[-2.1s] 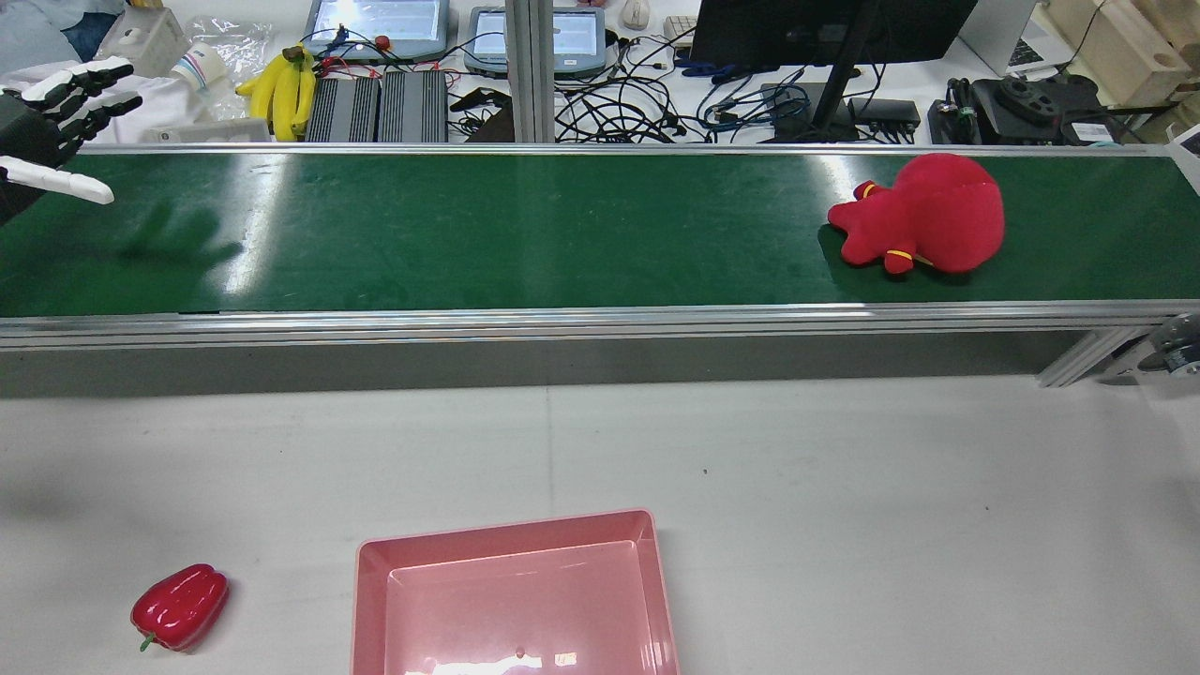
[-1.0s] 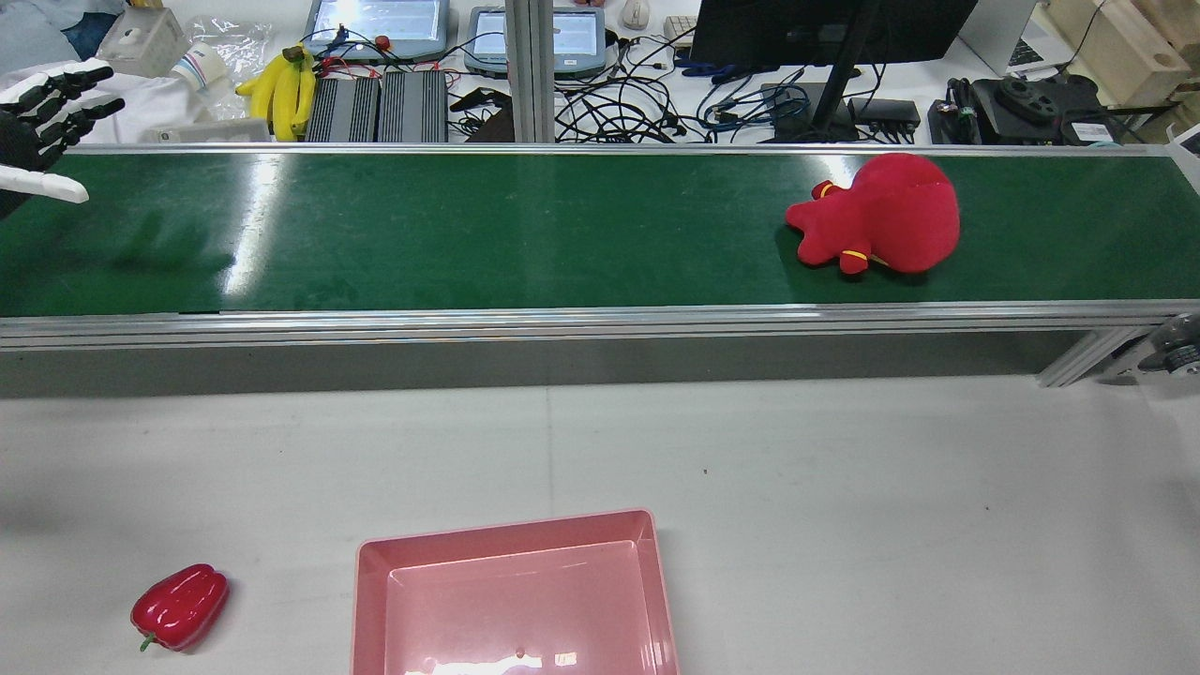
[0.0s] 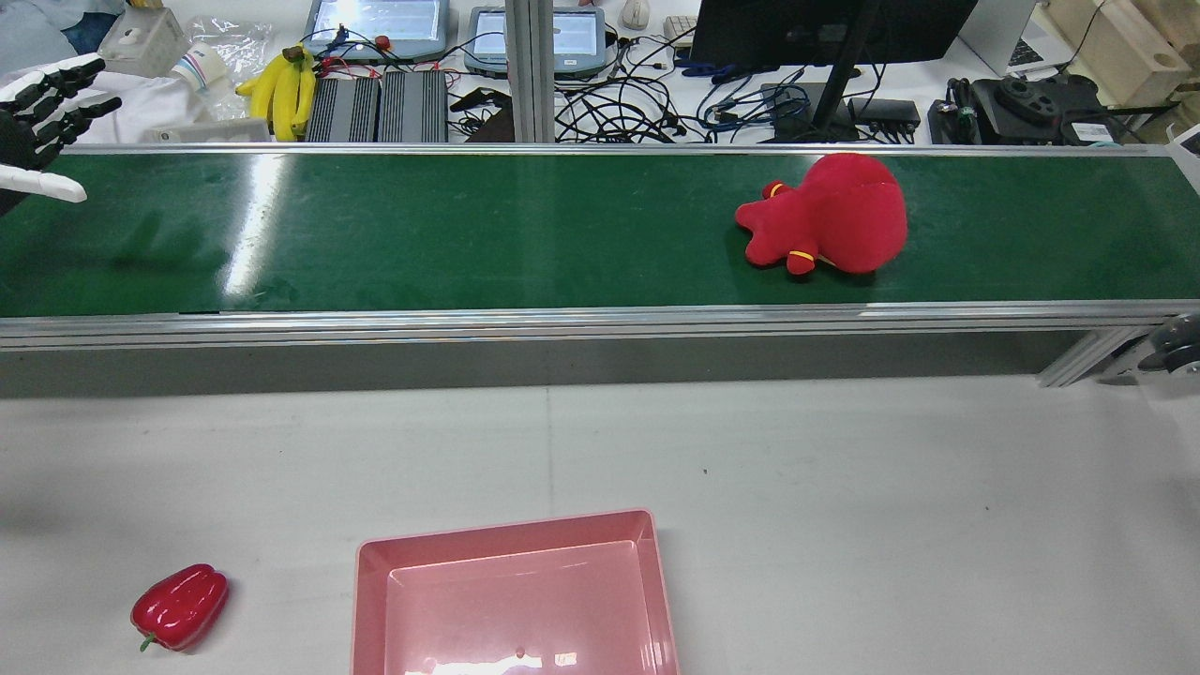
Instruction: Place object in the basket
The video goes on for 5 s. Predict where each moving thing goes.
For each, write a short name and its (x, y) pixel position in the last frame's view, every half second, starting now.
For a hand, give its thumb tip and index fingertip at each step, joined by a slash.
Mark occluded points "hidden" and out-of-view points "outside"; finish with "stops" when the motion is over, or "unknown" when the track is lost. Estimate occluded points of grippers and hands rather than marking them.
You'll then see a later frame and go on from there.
red plush toy: (827, 216) (807, 216) (787, 216) (763, 216) (742, 216) (721, 216) (698, 216) (674, 216) (652, 216) (630, 216) (606, 216)

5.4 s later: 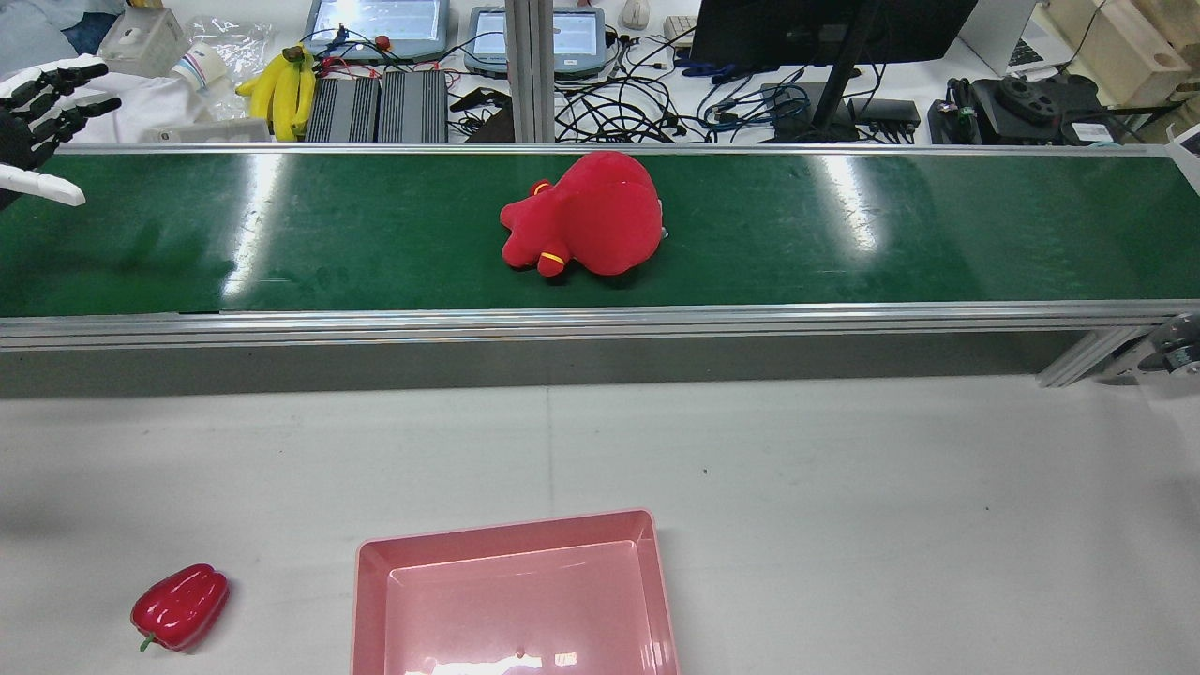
red plush toy: (587, 216) (566, 216) (541, 216) (517, 216) (494, 216) (472, 216) (446, 216) (421, 216) (397, 216) (372, 216) (347, 216)

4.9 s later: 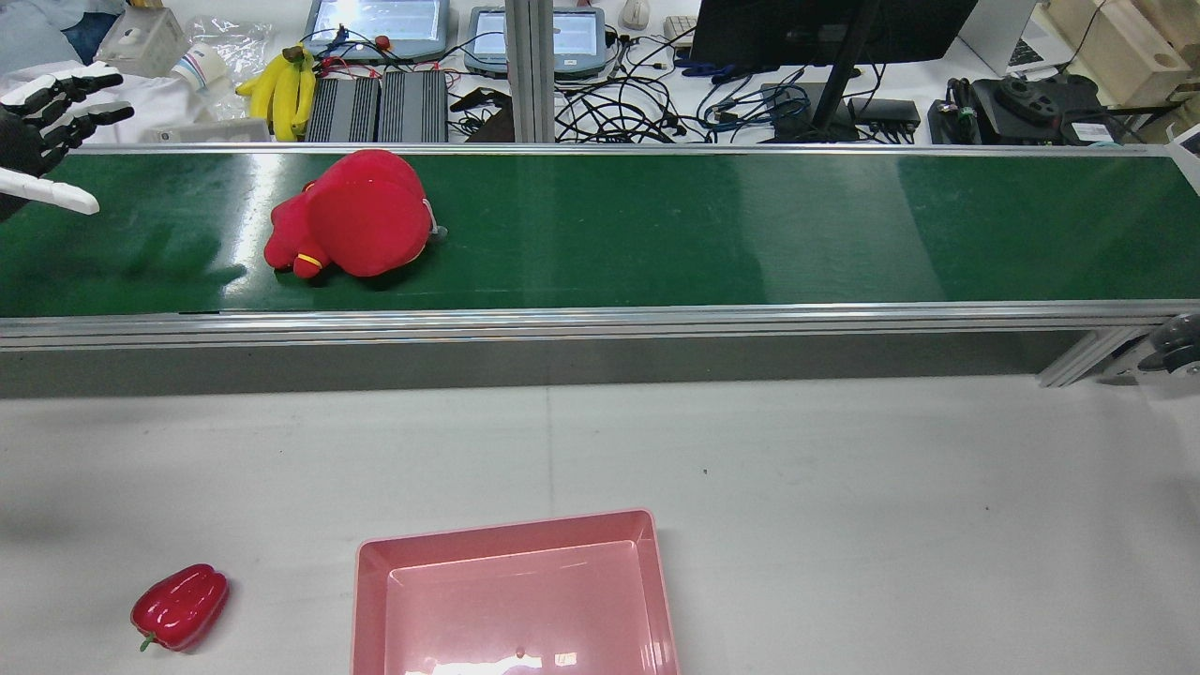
red plush toy: (353, 216) (337, 216) (309, 216) (281, 216) (257, 216) (235, 216) (213, 216) (191, 216) (178, 217) (170, 218) (161, 219)
five-fingered robot hand: (96, 208)/(133, 111) (100, 213)/(132, 114) (122, 228)/(148, 127) (139, 236)/(159, 131) (151, 238)/(164, 128) (160, 250)/(178, 136) (177, 254)/(194, 142) (200, 255)/(214, 146) (209, 257)/(223, 143) (211, 245)/(226, 147) (213, 229)/(227, 152)

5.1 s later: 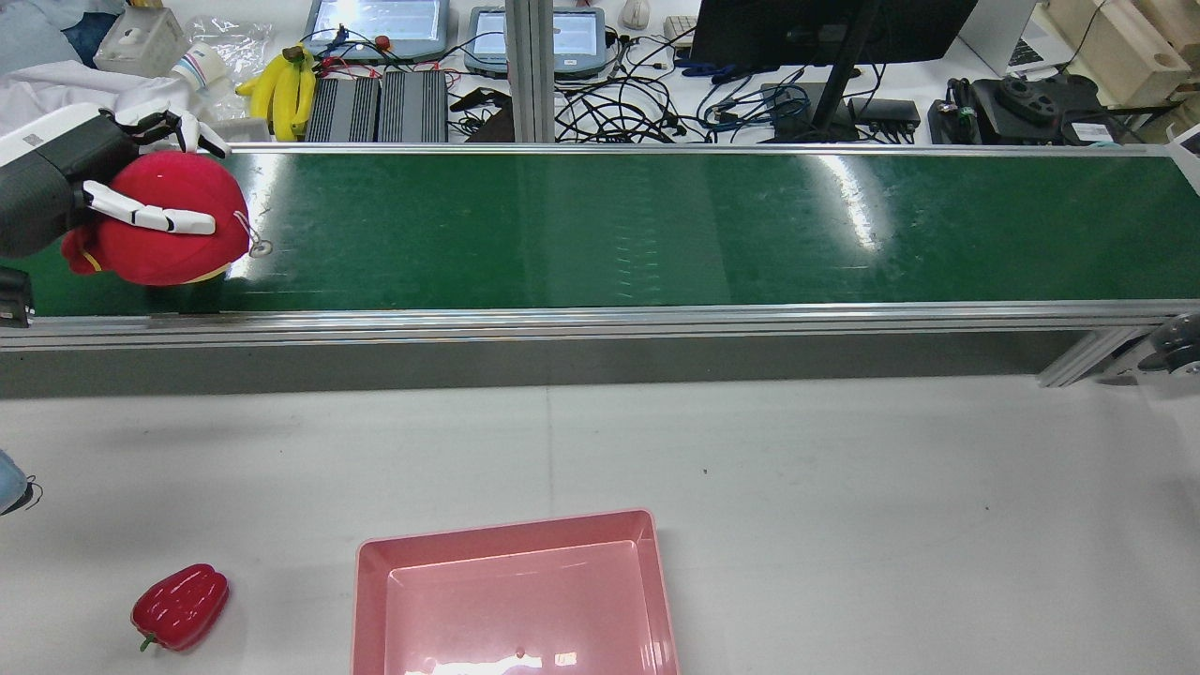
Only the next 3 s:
red plush toy: (159, 219) (278, 327) (454, 487) (503, 526) (548, 599) (564, 625) (564, 623)
five-fingered robot hand: (214, 225)/(227, 154) (325, 336)/(355, 256) (506, 512)/(508, 423) (545, 565)/(556, 463) (519, 597)/(572, 426) (492, 588)/(558, 403) (466, 557)/(526, 391)

